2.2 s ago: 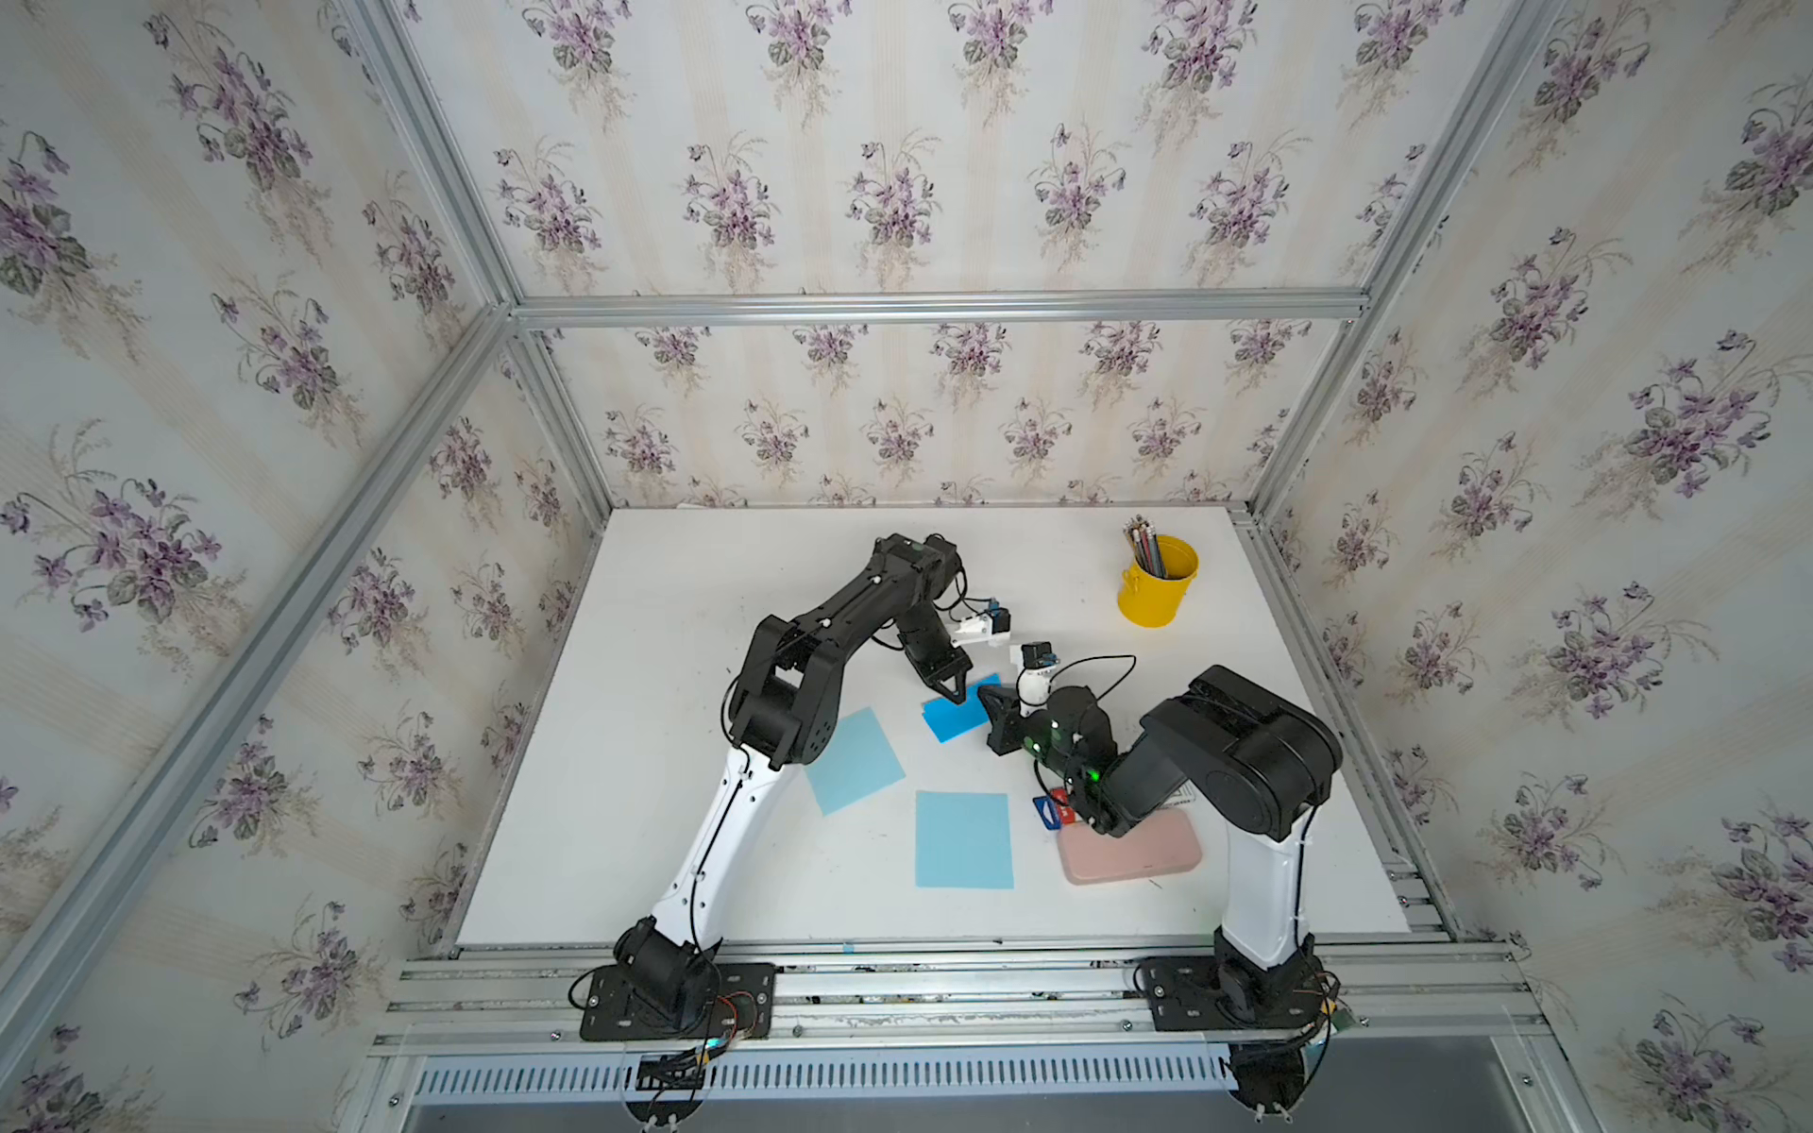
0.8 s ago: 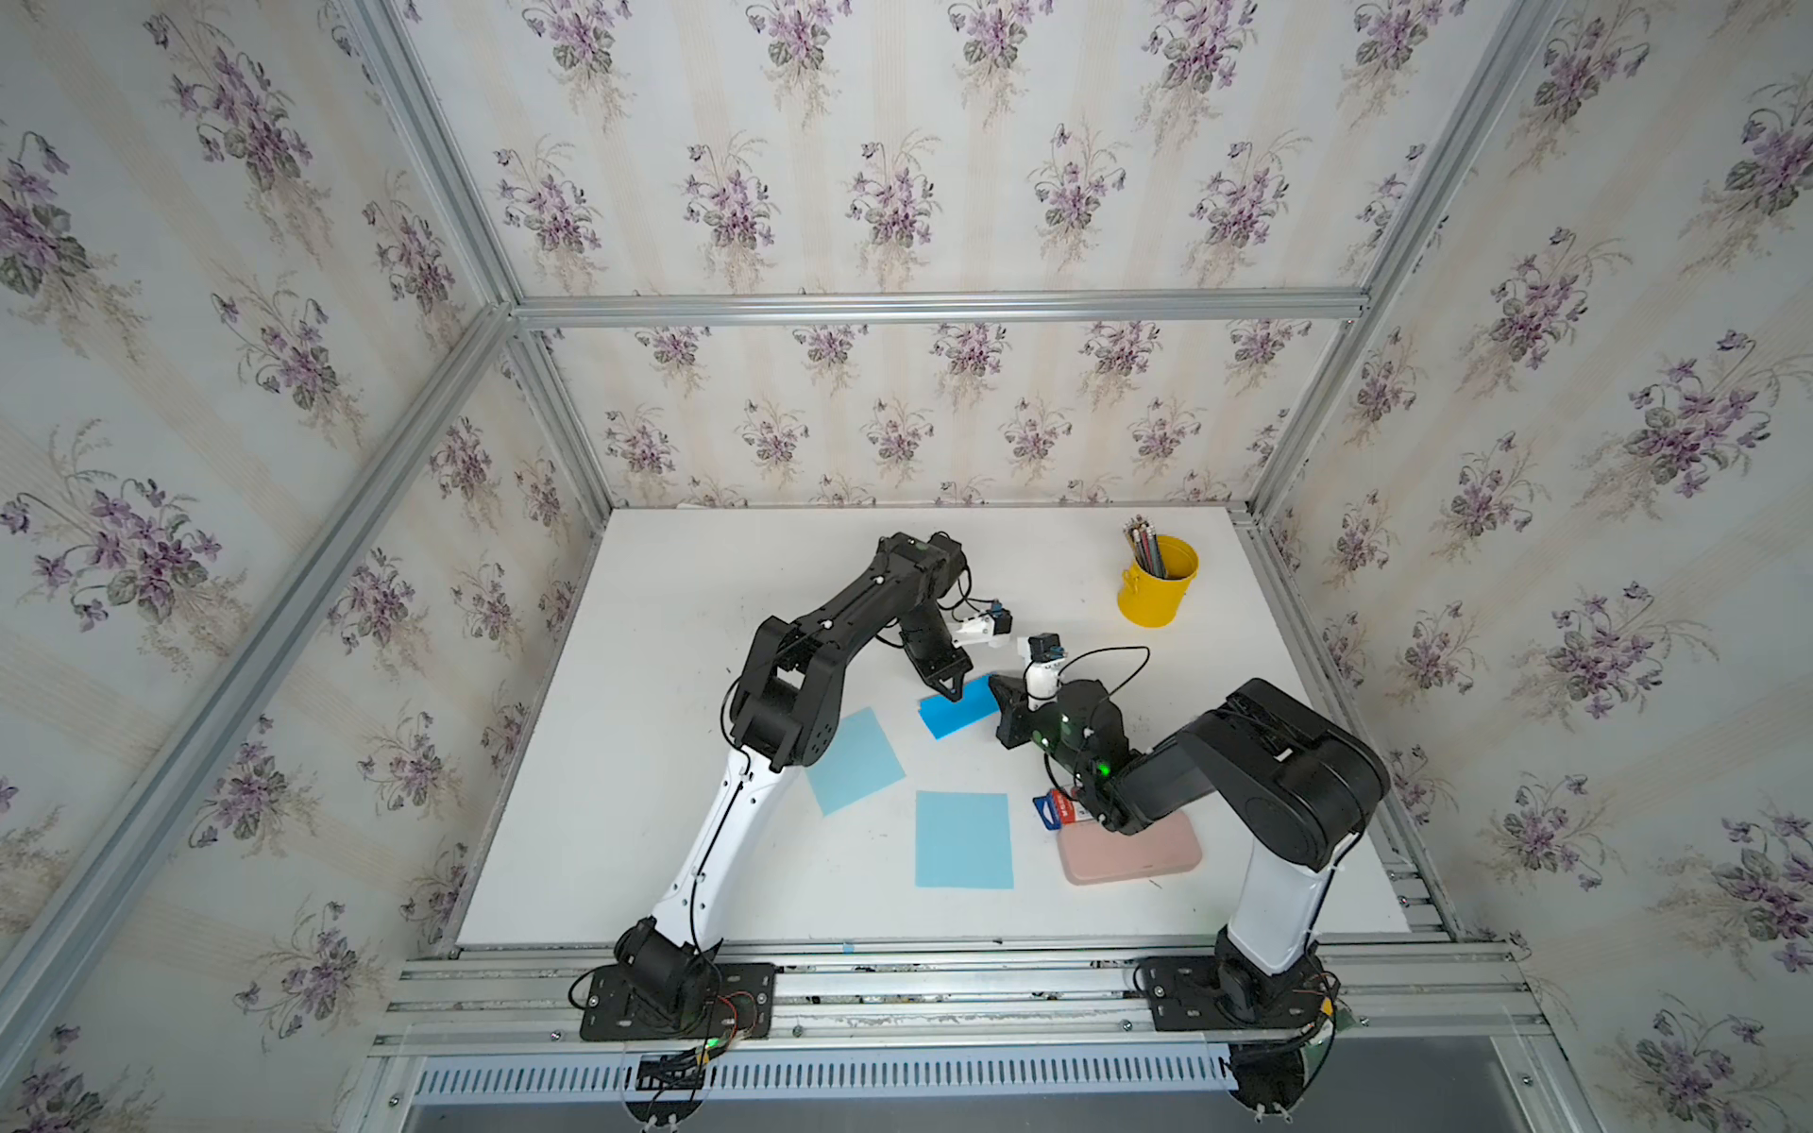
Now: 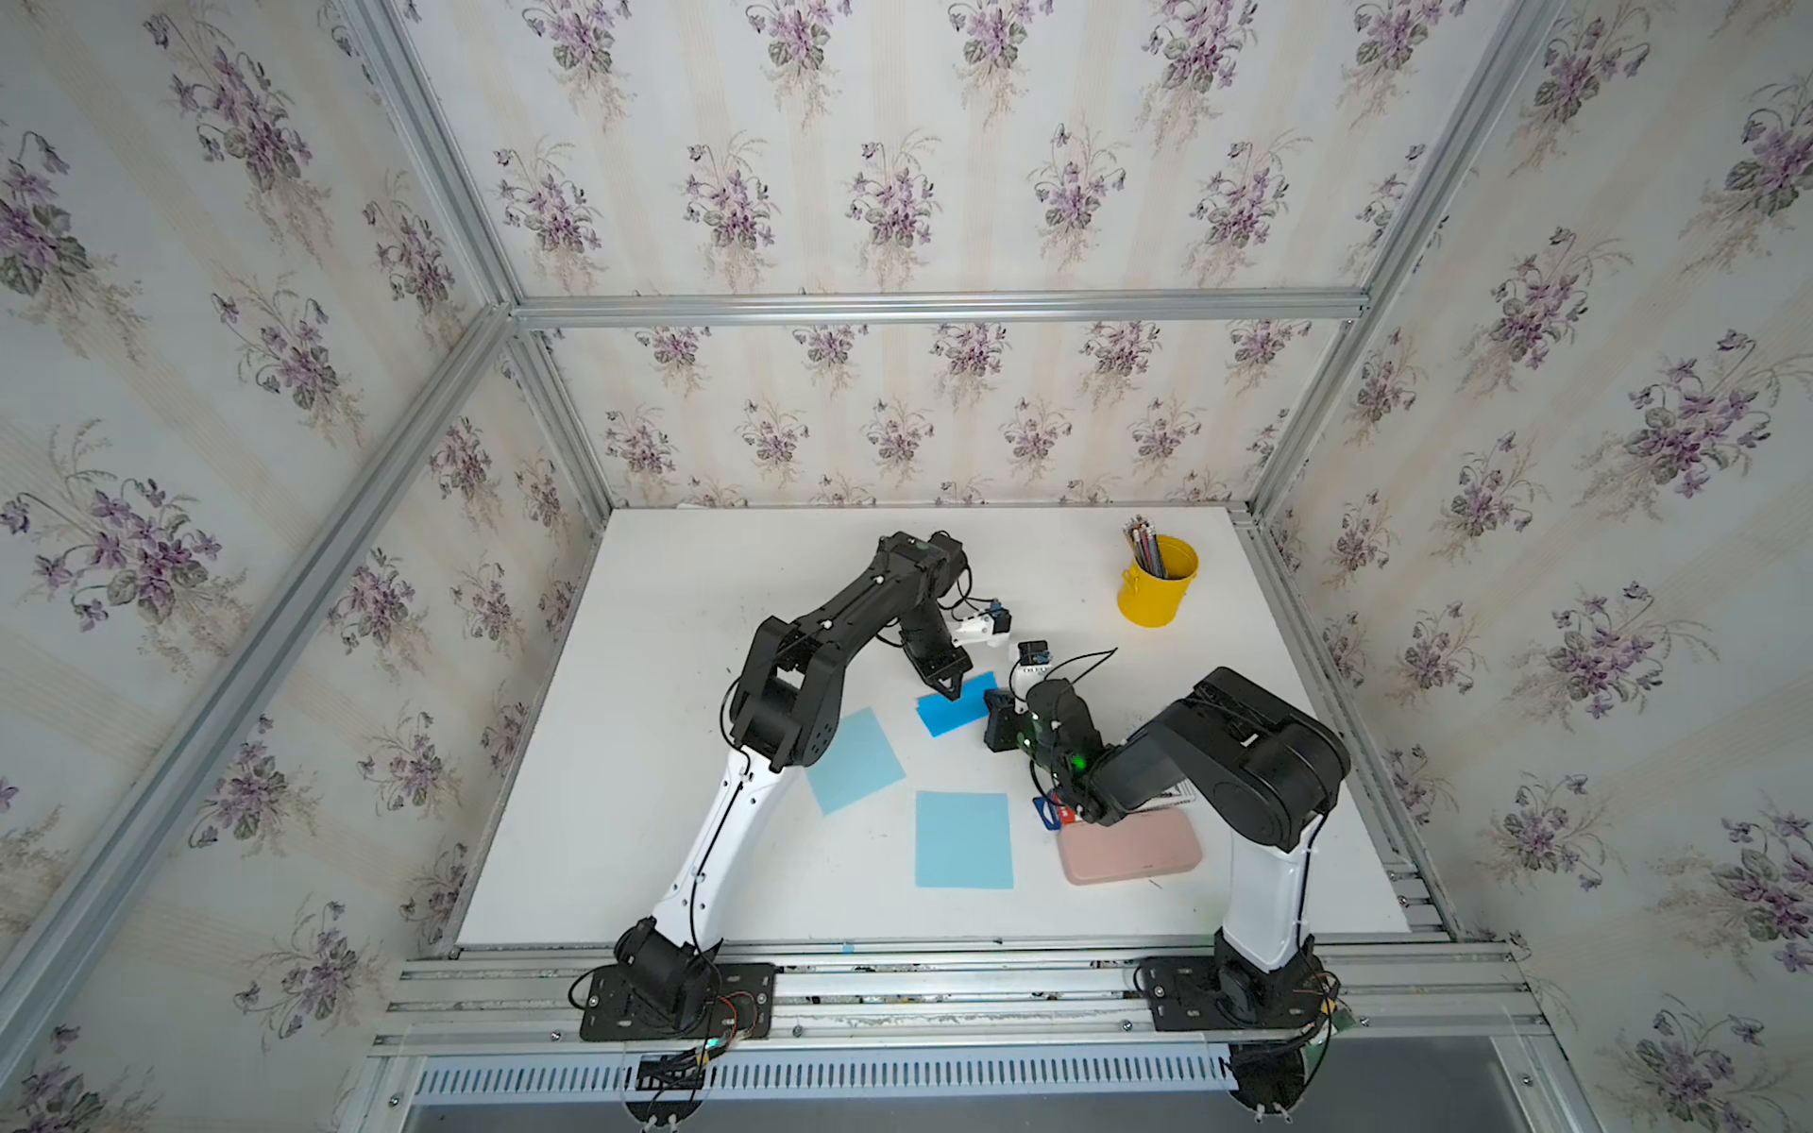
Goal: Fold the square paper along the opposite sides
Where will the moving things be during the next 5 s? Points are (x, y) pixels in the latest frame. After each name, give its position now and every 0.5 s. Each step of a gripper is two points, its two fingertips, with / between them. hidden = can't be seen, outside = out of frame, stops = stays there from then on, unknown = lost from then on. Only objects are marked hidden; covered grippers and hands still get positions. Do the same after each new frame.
robot's right gripper: (988, 695)/(989, 695) (1010, 686)/(1011, 686) (954, 674)/(955, 673) (939, 688)/(940, 688) (945, 688)/(945, 688) (960, 705)/(961, 705) (977, 726)/(978, 725) (932, 698)/(932, 697) (943, 724)/(943, 723) (931, 714)/(932, 714) (924, 722)/(925, 722)

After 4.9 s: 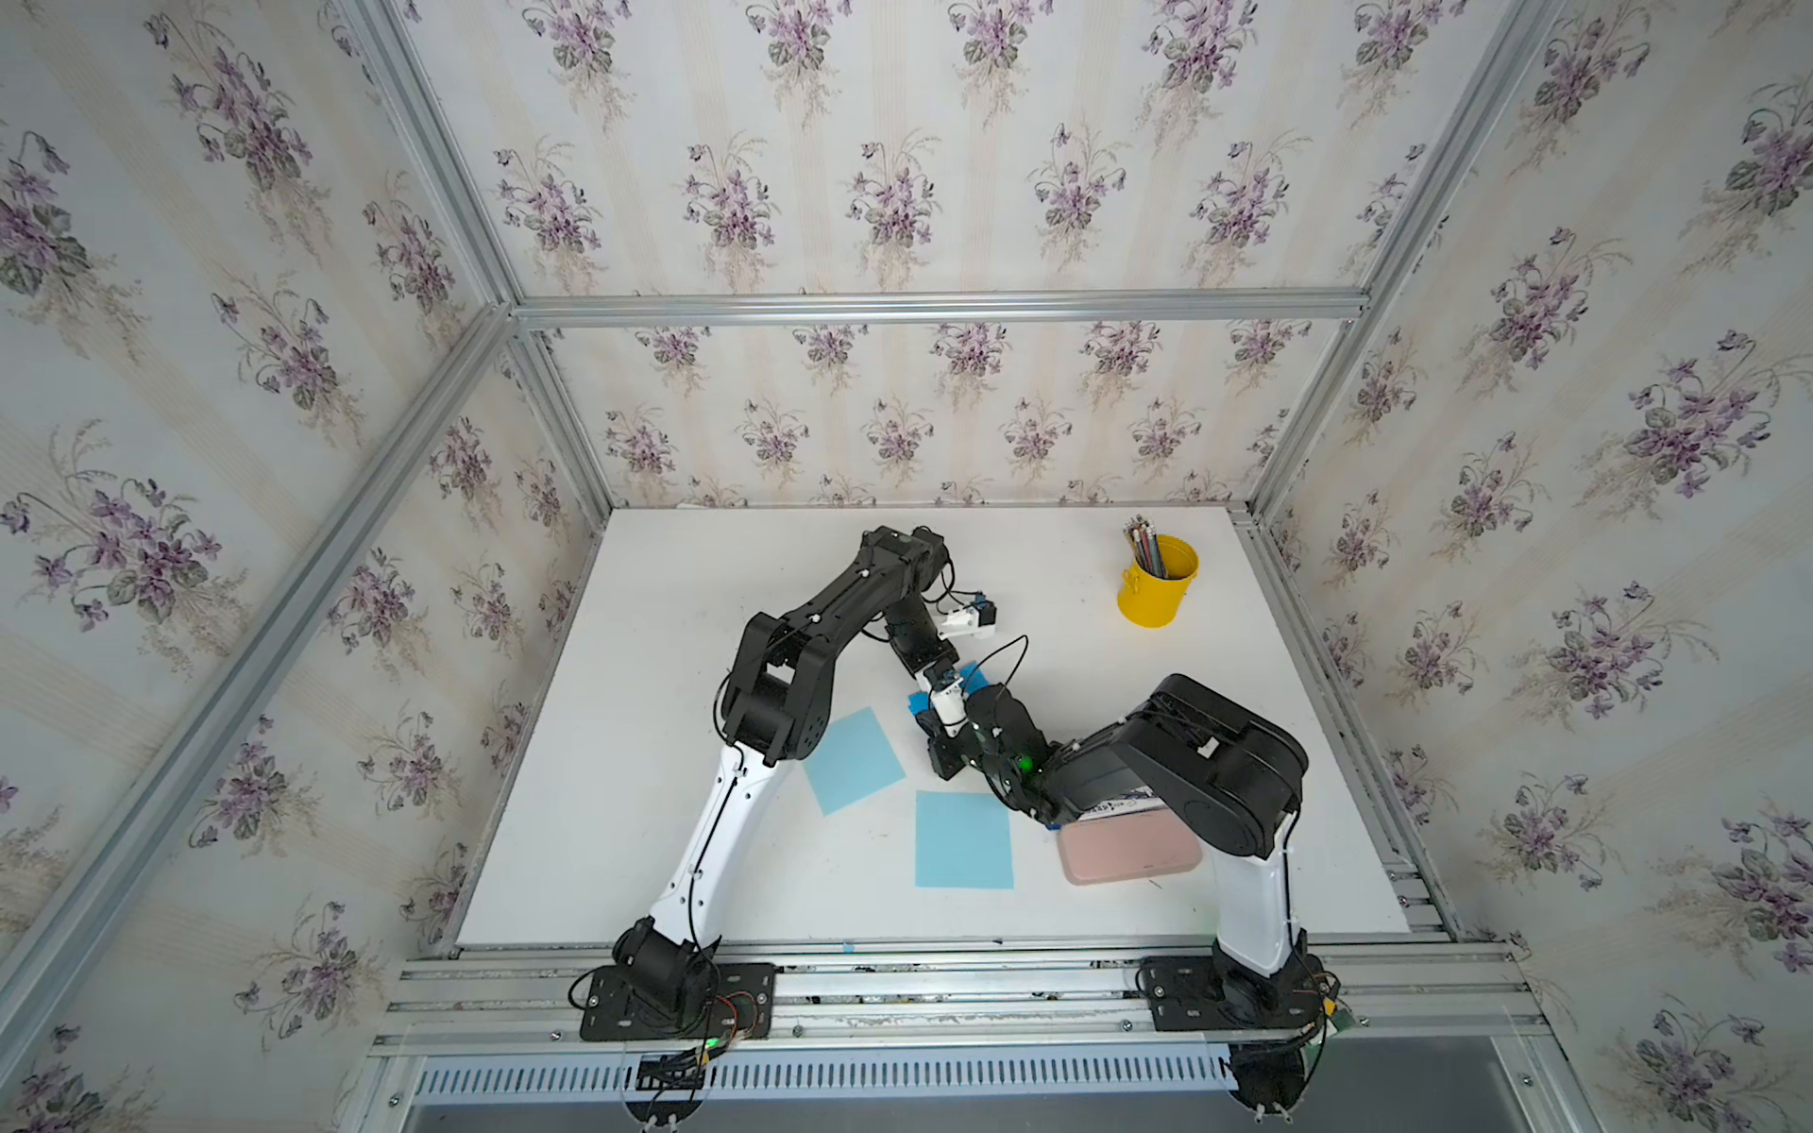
robot's right gripper: (920, 719)/(921, 718) (935, 742)/(936, 742) (963, 672)/(964, 671) (980, 682)/(981, 682) (1004, 679)/(1005, 679) (951, 688)/(951, 687) (943, 695)/(944, 695) (953, 702)/(954, 702) (958, 708)/(959, 707) (930, 705)/(931, 704) (927, 713)/(927, 712)

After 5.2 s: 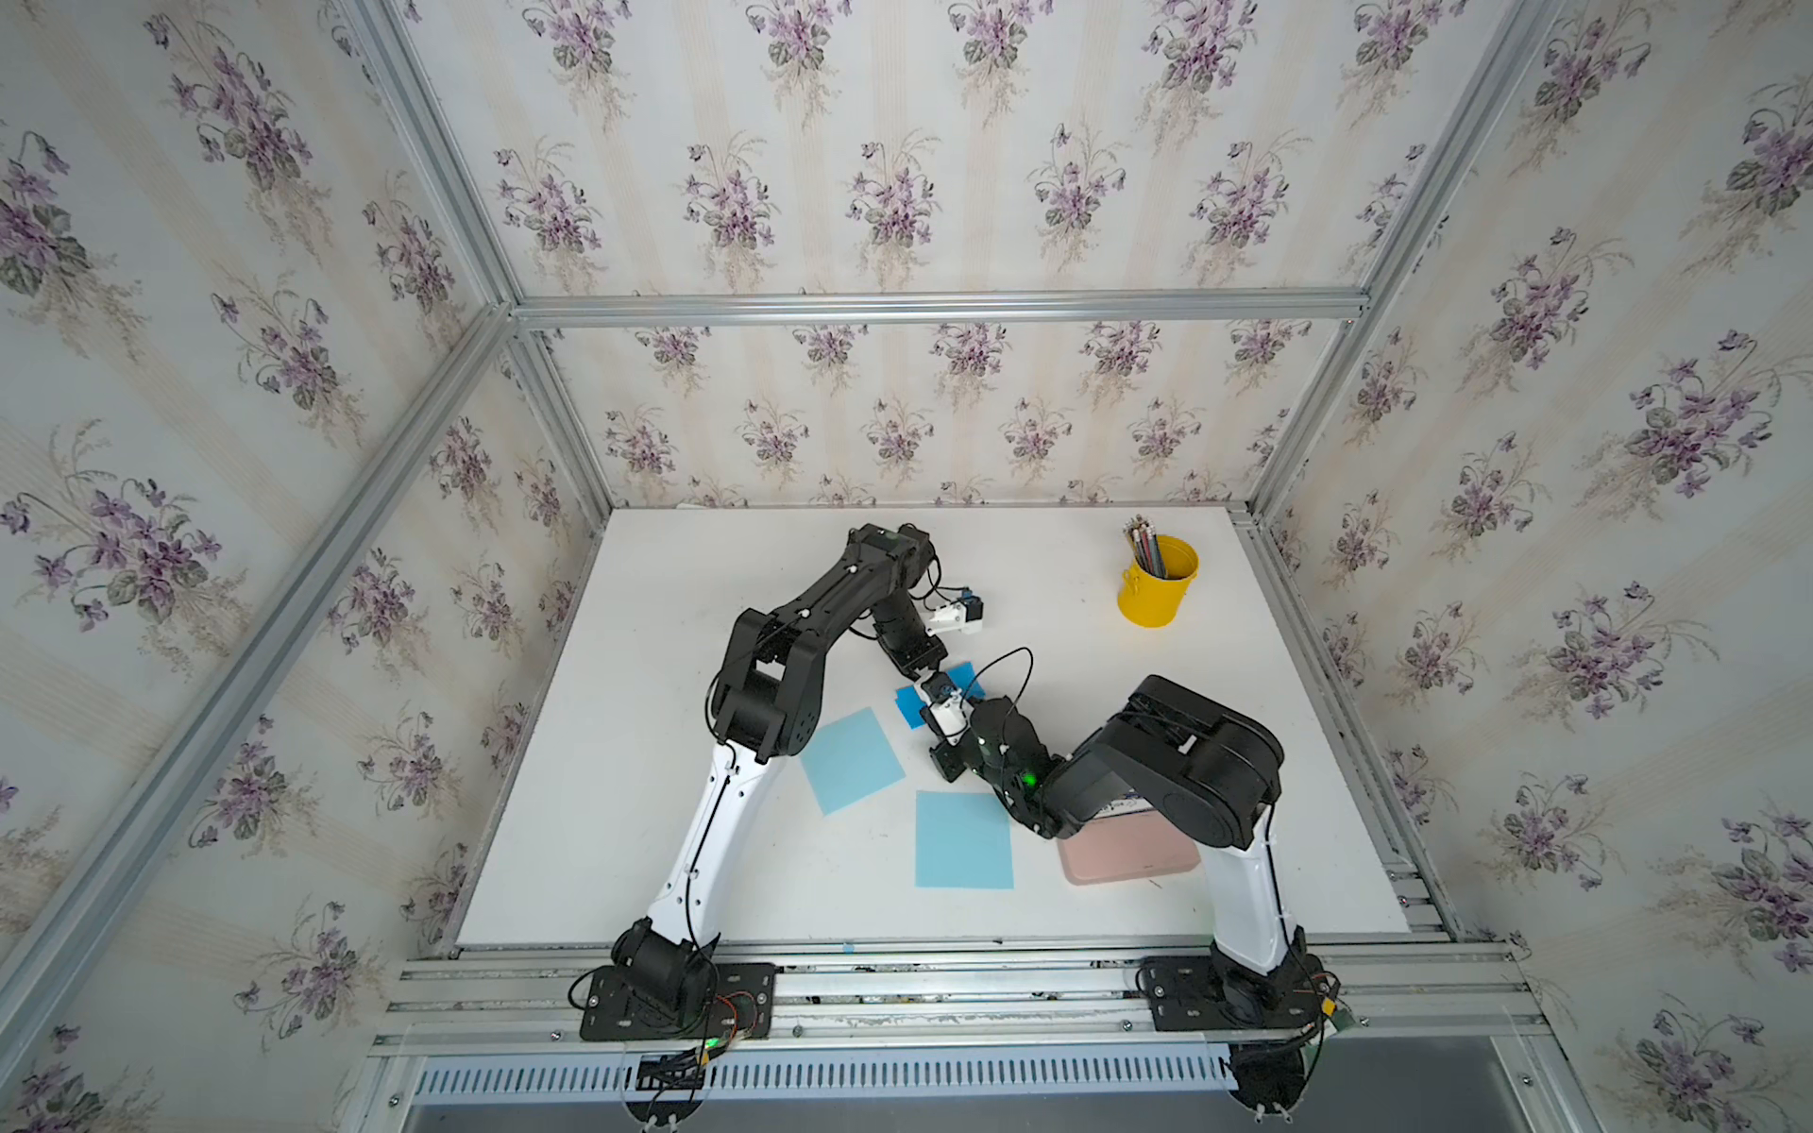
robot's right gripper: (922, 716)/(923, 715) (916, 727)/(917, 726) (902, 737)/(903, 736) (913, 705)/(914, 704) (916, 716)/(916, 715) (913, 719)/(914, 718) (904, 718)/(905, 718) (950, 663)/(951, 663) (960, 672)/(961, 671) (993, 670)/(994, 670) (963, 672)/(964, 671)

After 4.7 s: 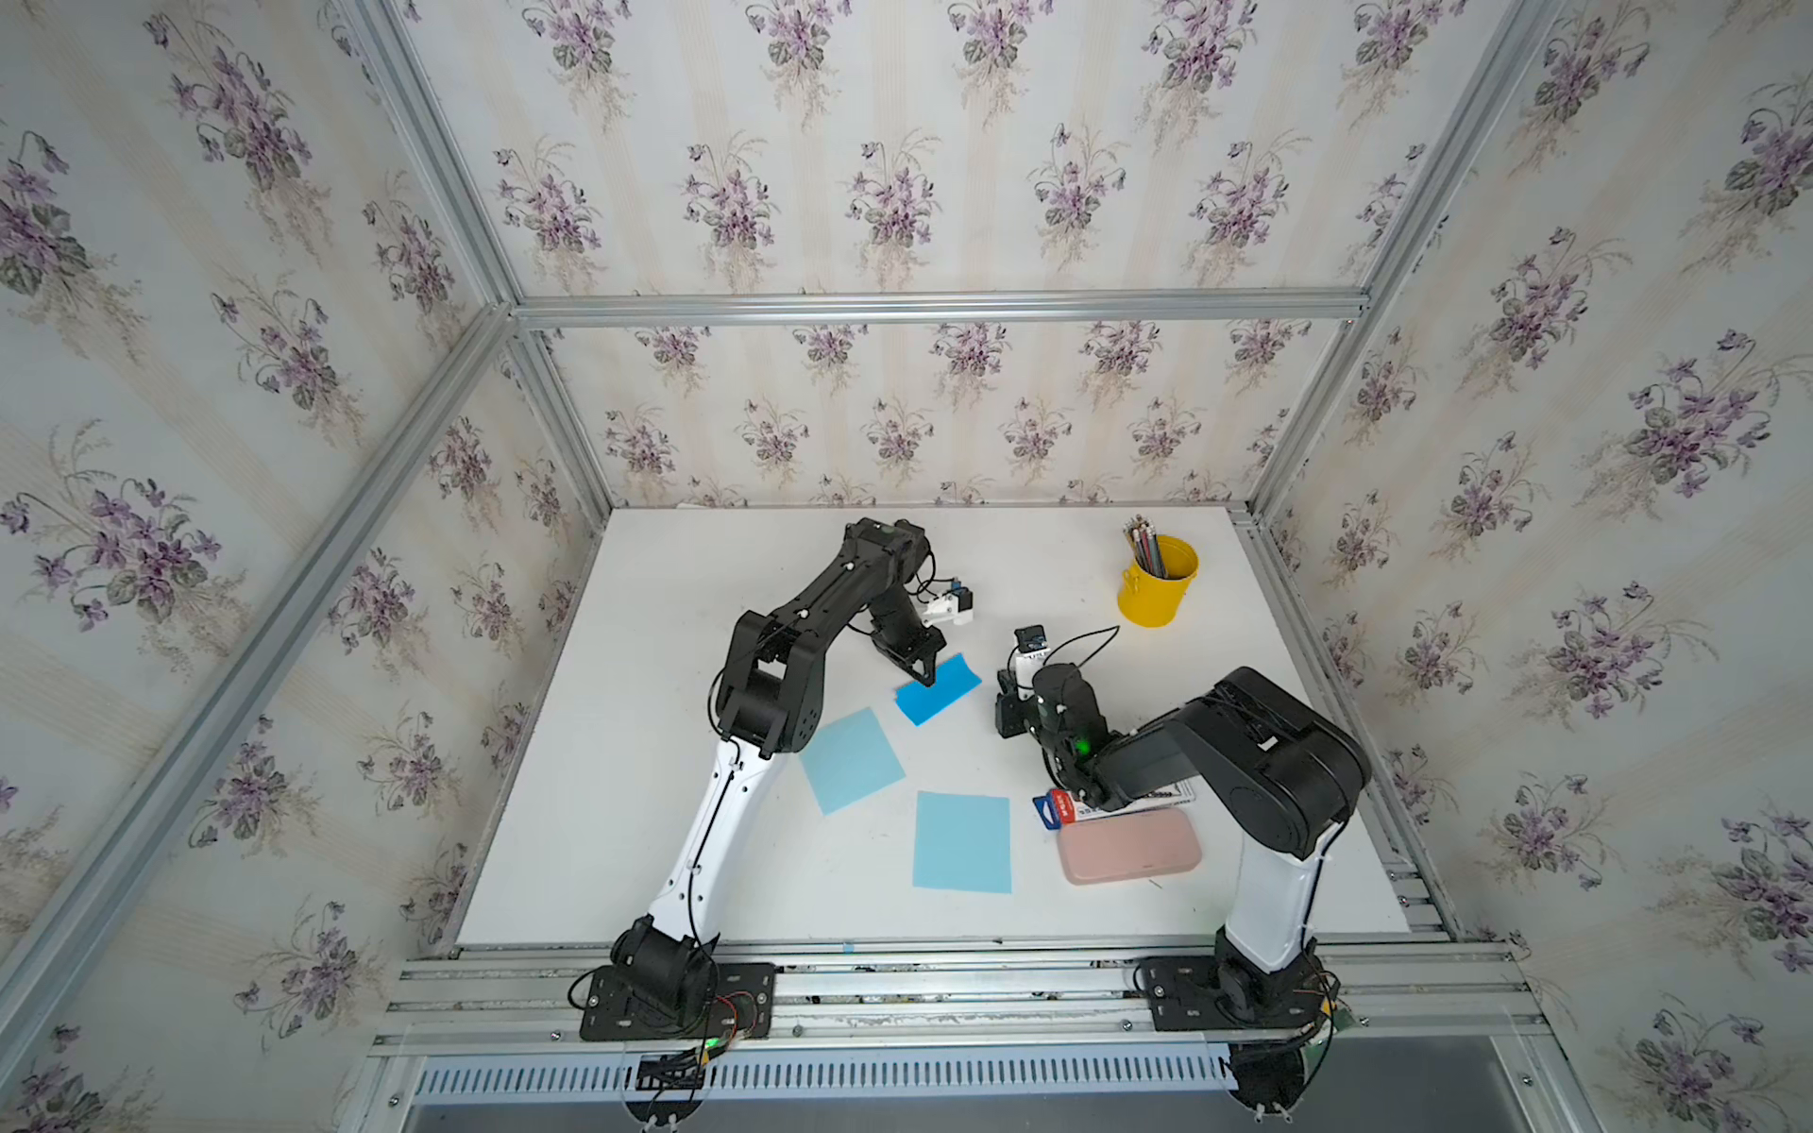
robot's right gripper: (1000, 675)/(1001, 675) (947, 688)/(948, 688) (954, 693)/(955, 693) (977, 685)/(977, 685) (954, 667)/(954, 666) (971, 671)/(971, 671) (957, 680)/(958, 680) (980, 675)/(980, 675) (996, 663)/(997, 663) (973, 666)/(973, 666) (1014, 651)/(1015, 651)

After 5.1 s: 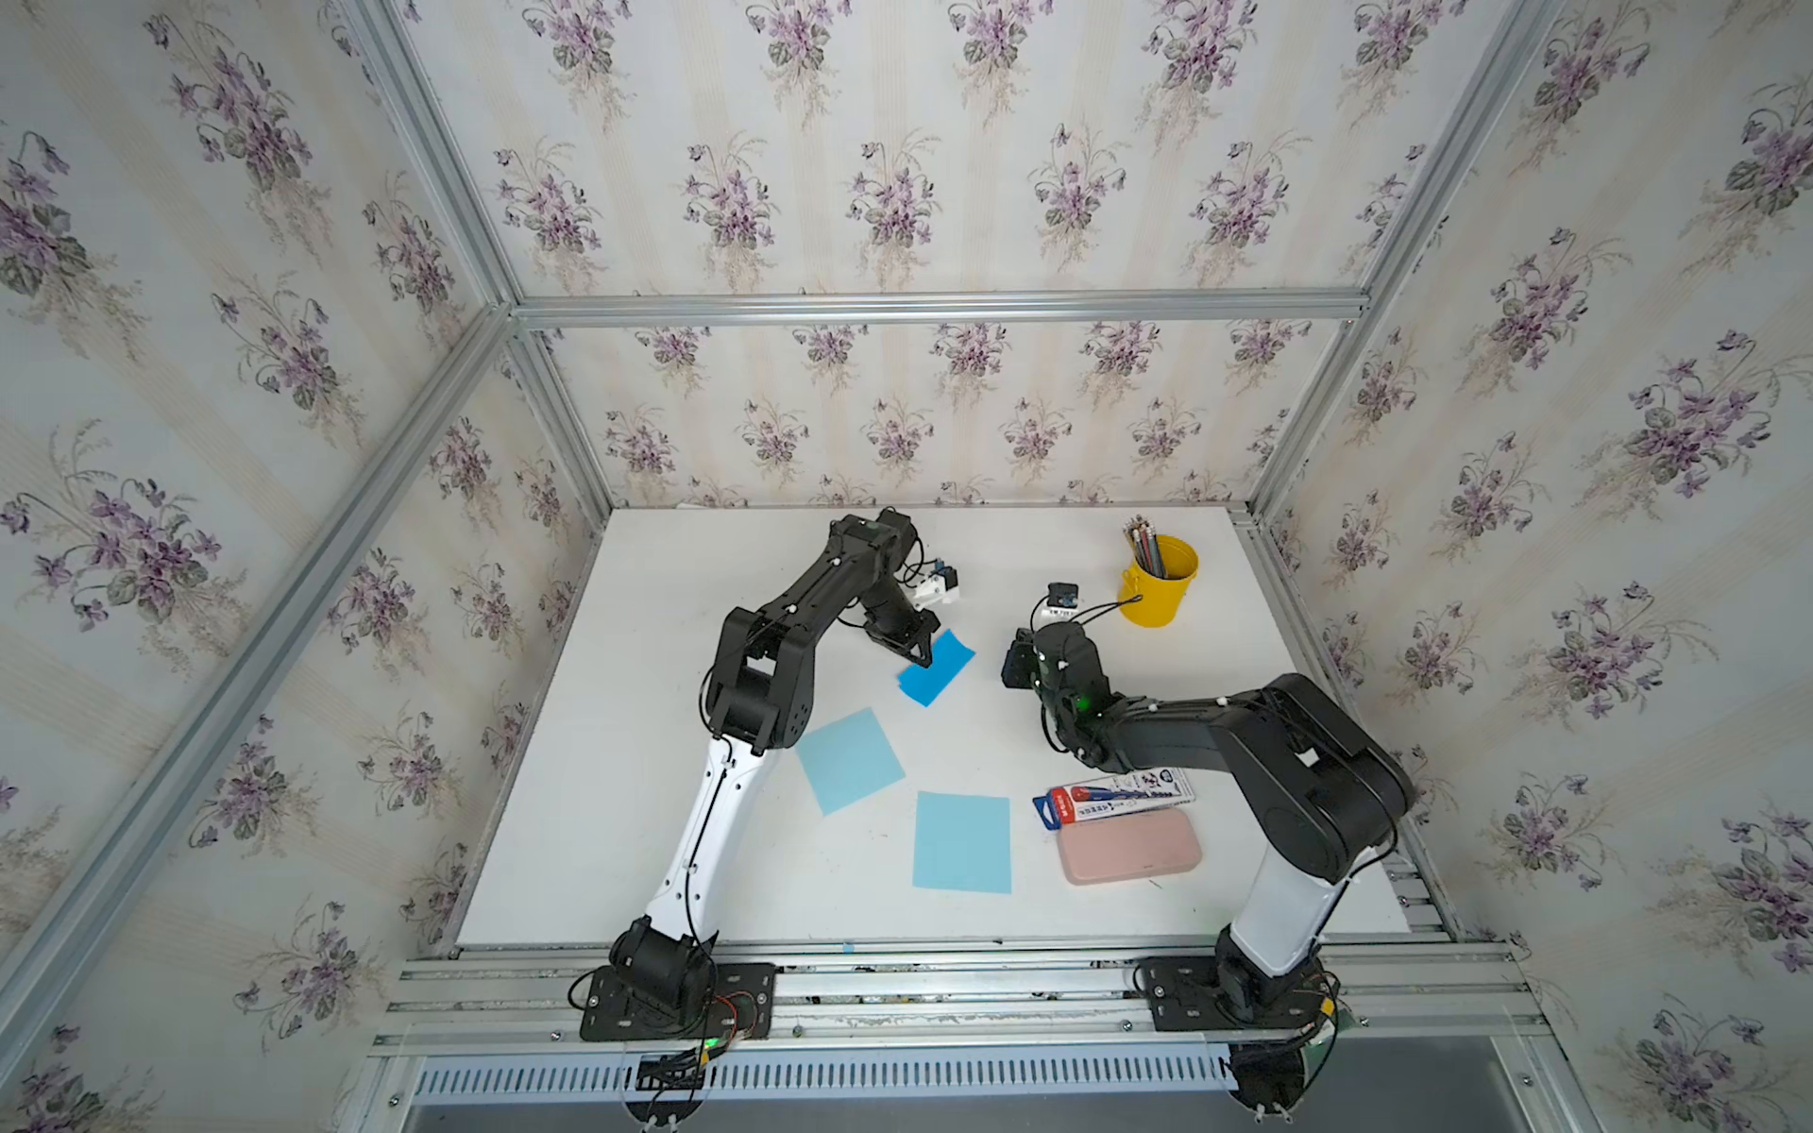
folded bright blue paper: (935, 668) (942, 608) stops
light blue square paper: (850, 762) (850, 762) (850, 762) (850, 762) (850, 762) (850, 762) (850, 762) (841, 753) (840, 714) (856, 654) (889, 621)
robot's left gripper: (929, 663)/(929, 663) (932, 604)/(936, 602) (912, 592)/(937, 585) (921, 570)/(953, 565) (870, 580)/(909, 580) (786, 739)/(852, 724) (797, 774)/(861, 753) (808, 768)/(865, 747) (821, 752)/(843, 746) (849, 659)/(865, 656) (887, 620)/(901, 616)
robot's right gripper: (1019, 634)/(1020, 634) (1013, 637)/(1014, 637) (1016, 639)/(1017, 639) (1010, 637)/(1011, 637) (965, 640)/(966, 640) (890, 717)/(906, 709) (879, 764)/(896, 753) (857, 782)/(869, 769) (869, 763)/(883, 753) (905, 667)/(916, 666) (906, 623)/(909, 628)

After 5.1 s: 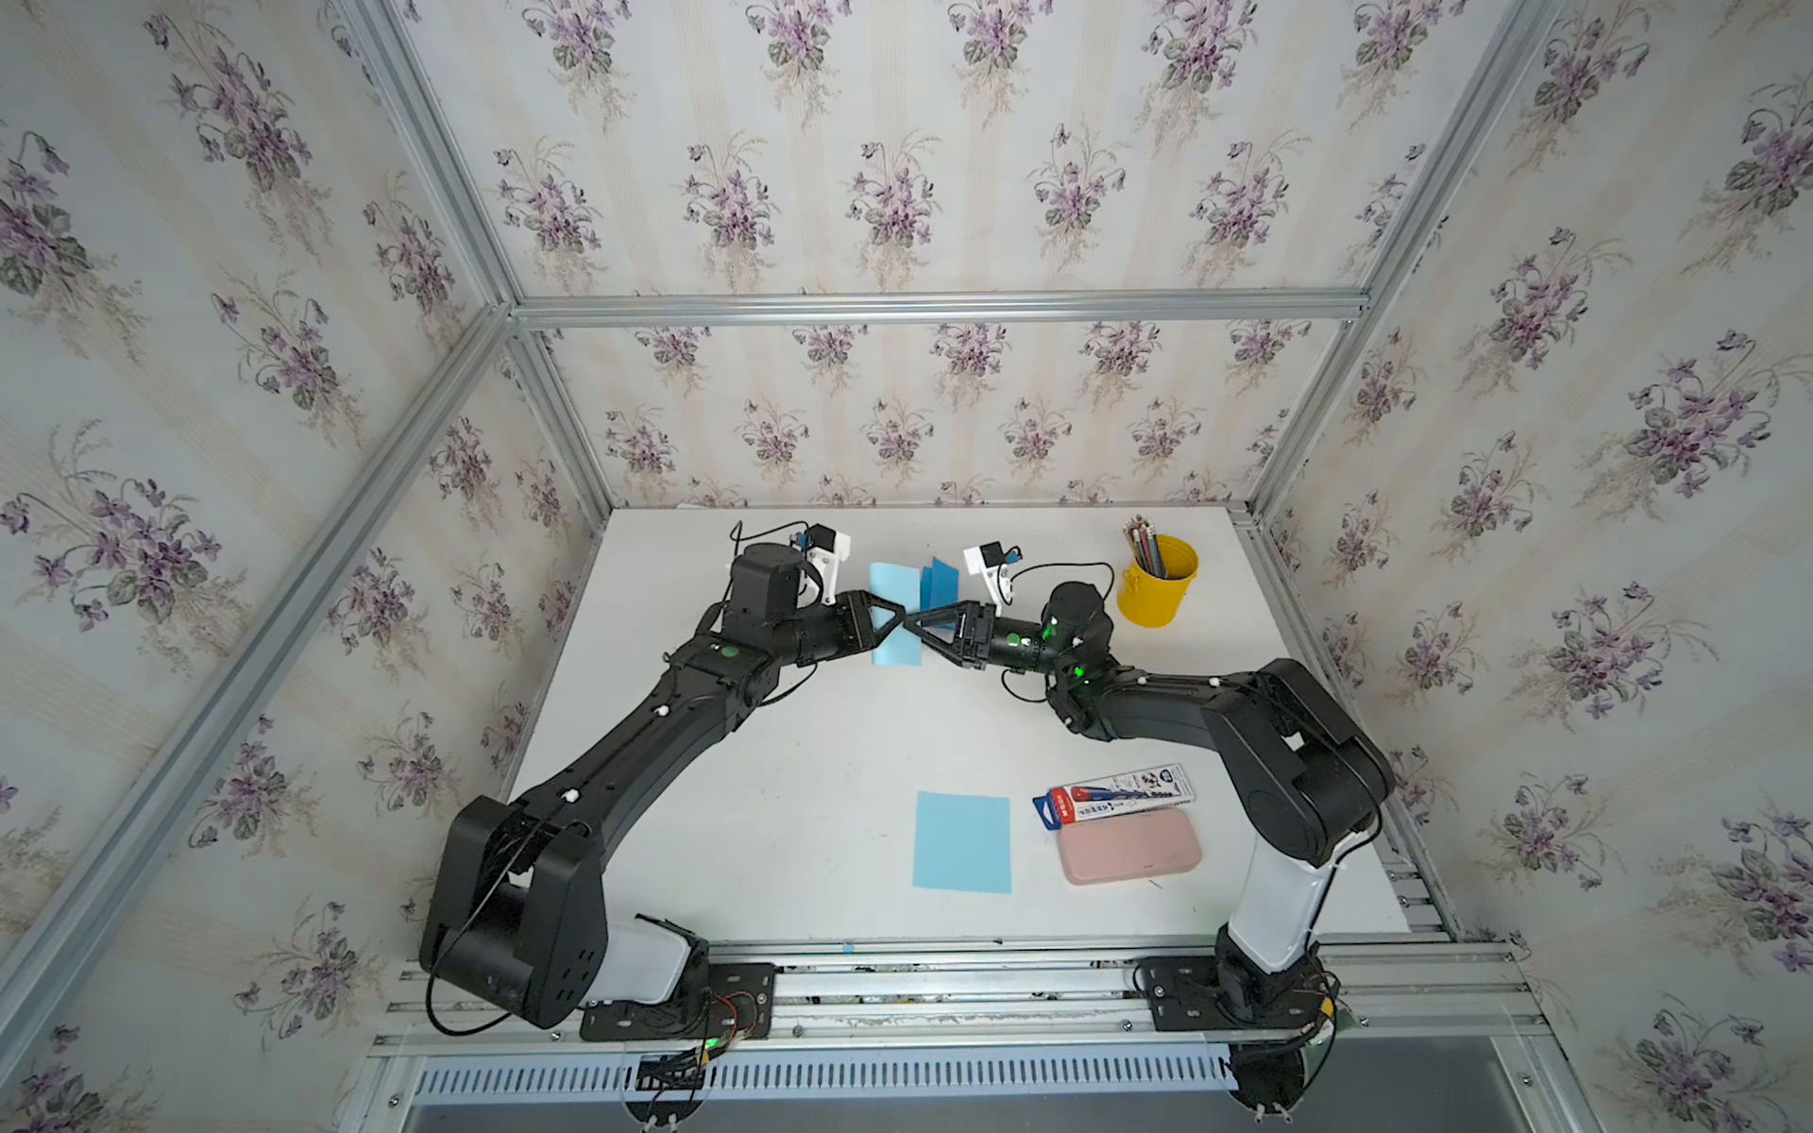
light blue square paper: (895, 615) (901, 606) (918, 581) (918, 578) (916, 578) (919, 580) (924, 582) (938, 583) (963, 582) stops
robot's left gripper: (890, 617)/(903, 613) (884, 609)/(906, 603) (854, 562)/(882, 551) (875, 578)/(894, 564) (882, 577)/(890, 571) (884, 580)/(890, 577) (887, 586)/(888, 586) (905, 581)/(906, 581) (944, 579)/(945, 580) (924, 576)/(925, 576) (935, 592)/(936, 592)
robot's right gripper: (906, 621)/(909, 627) (915, 614)/(915, 614) (937, 588)/(937, 588) (945, 589)/(945, 589) (953, 578)/(953, 578) (956, 585)/(956, 585) (961, 583)/(961, 583) (980, 590)/(984, 591) (986, 587)/(989, 590) (1000, 576)/(999, 576) (975, 580)/(972, 574)

